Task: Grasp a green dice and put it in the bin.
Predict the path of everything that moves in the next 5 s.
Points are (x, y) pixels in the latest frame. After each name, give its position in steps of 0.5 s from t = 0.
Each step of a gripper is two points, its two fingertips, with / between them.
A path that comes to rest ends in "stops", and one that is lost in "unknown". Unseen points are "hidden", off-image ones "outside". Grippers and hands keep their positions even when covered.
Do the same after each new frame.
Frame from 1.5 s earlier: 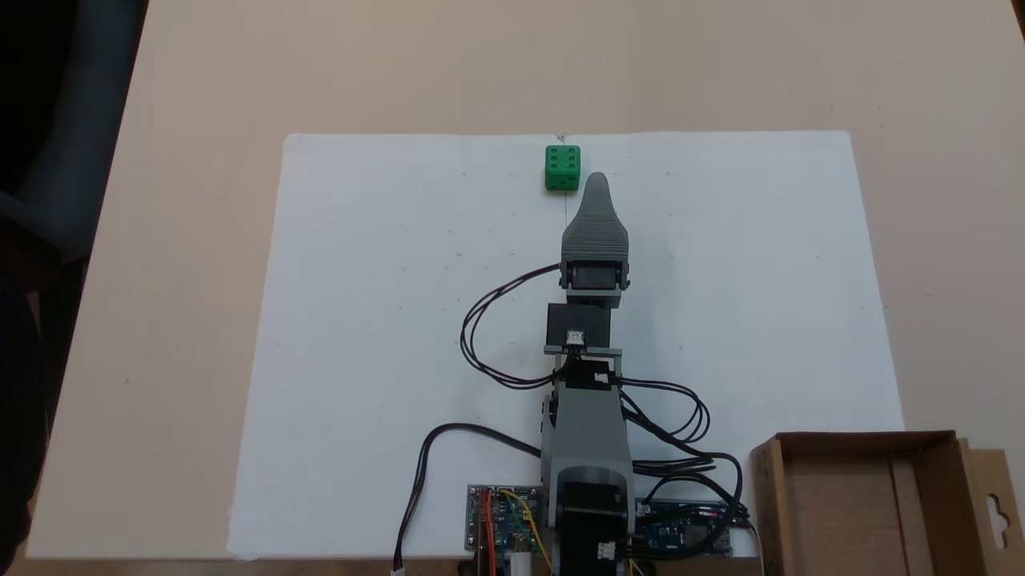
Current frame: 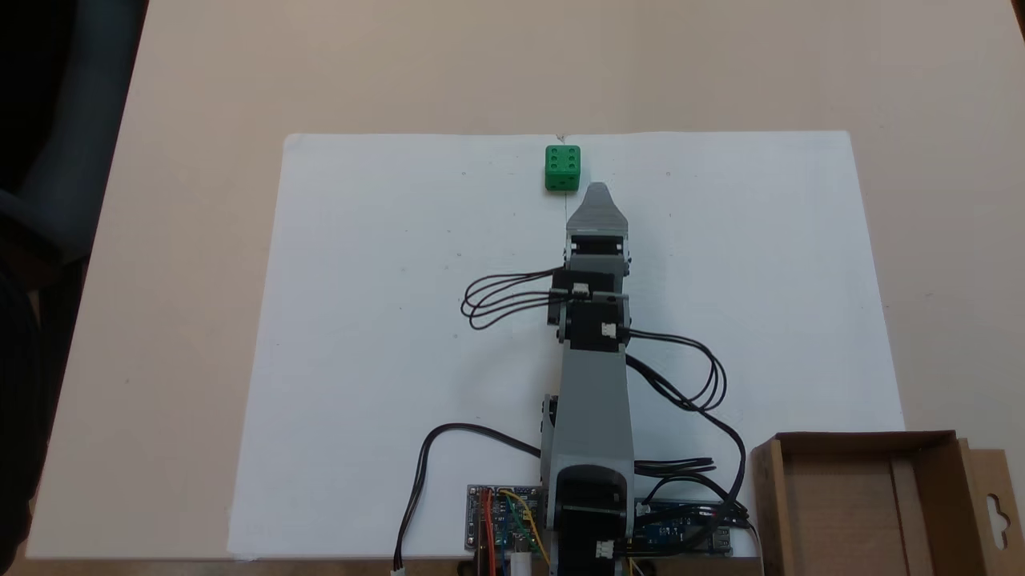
gripper: (608, 136)/(597, 177) (584, 79)/(583, 139) (564, 58)/(574, 117) (532, 47)/(548, 101) (526, 52)/(543, 105) (529, 63)/(544, 113) (541, 68)/(550, 118) (553, 70)/(559, 120) (556, 70)/(560, 120) (557, 84)/(560, 124) (562, 86)/(565, 123)

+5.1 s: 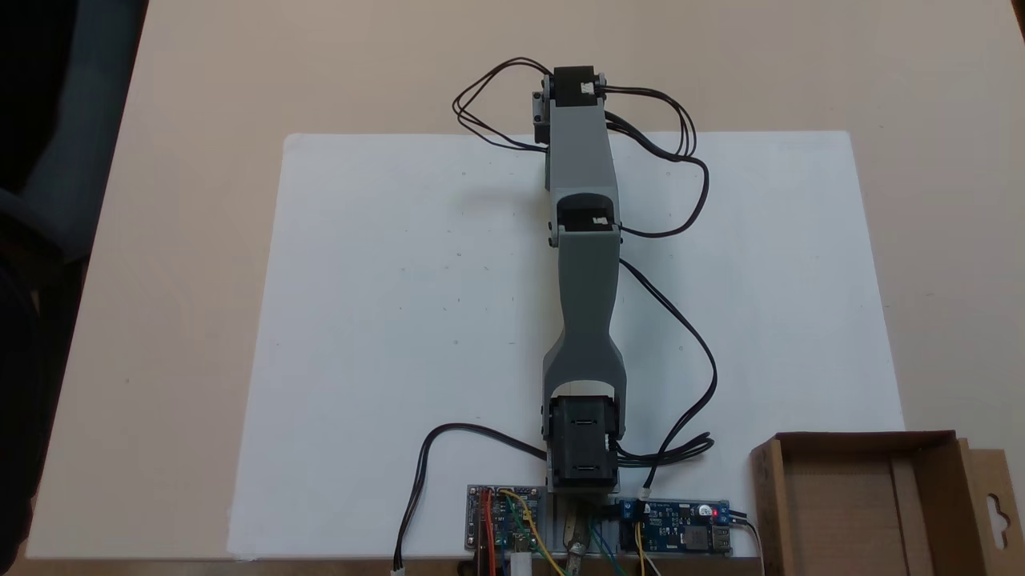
green dice: hidden hidden hidden hidden hidden hidden (908, 525) (876, 526) (857, 526) stops
gripper: (563, 86)/(566, 123) (568, 96)/(569, 121) (663, 50)/(658, 80) (926, 145)/(896, 173) outside outside/(993, 528) outside/(1000, 532) outside (914, 46)/(879, 94) outside (603, 29)/(602, 81)

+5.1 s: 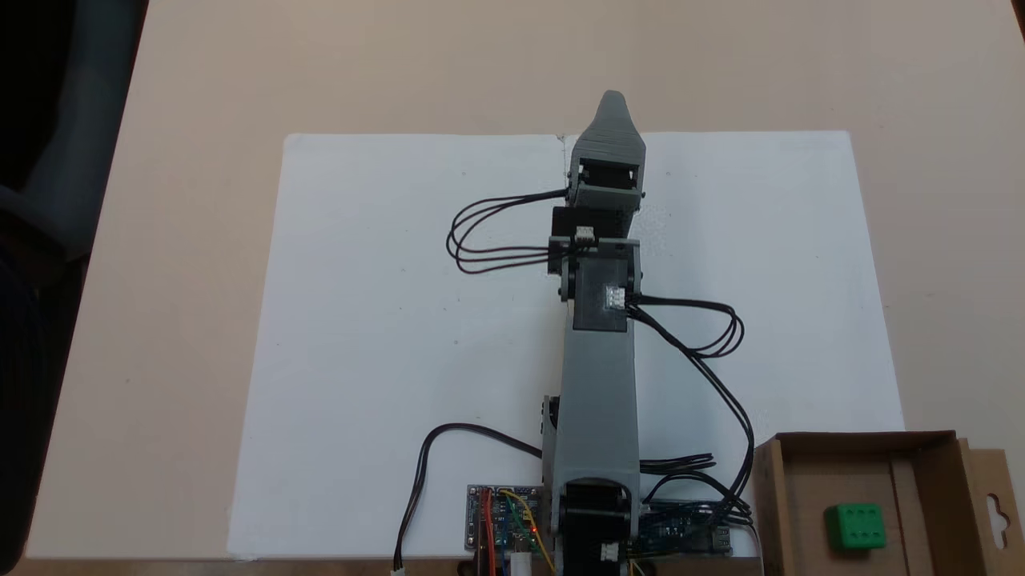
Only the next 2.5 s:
gripper: (605, 32)/(604, 79) (609, 89)/(606, 125) (602, 164)/(595, 190) (604, 190)/(599, 191) (606, 201)/(600, 191) (603, 201)/(598, 192)

